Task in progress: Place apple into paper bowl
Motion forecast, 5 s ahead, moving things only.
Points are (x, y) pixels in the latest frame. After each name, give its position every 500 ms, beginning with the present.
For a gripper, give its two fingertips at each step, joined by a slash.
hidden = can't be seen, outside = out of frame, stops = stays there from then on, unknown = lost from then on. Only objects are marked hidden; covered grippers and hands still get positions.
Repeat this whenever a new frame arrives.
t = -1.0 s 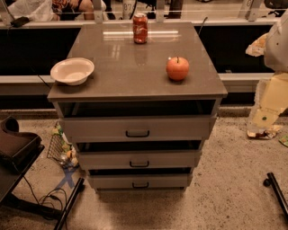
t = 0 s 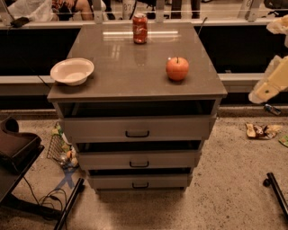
red apple: (177, 69) (177, 69) (177, 69) (177, 69) (177, 69) (177, 69) (177, 69) (177, 69) (177, 69) (170, 64) (156, 52)
robot gripper: (252, 98)/(268, 27) (235, 85)/(263, 25) (218, 72)/(257, 23) (211, 68)/(251, 22) (202, 67)/(238, 27) (187, 67)/(220, 36) (177, 71)/(205, 47) (168, 77)/(191, 56) (165, 74)/(176, 61) (158, 70)/(168, 57) (144, 58)/(154, 45)

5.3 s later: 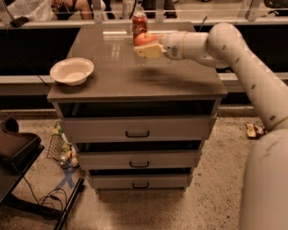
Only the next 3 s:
red apple: (146, 44) (118, 39) (92, 43) (79, 52) (70, 59) stops
robot gripper: (135, 50)/(145, 36) (107, 45)/(118, 32) (81, 49)/(92, 35) (69, 59)/(79, 44) (59, 67)/(69, 52) stops

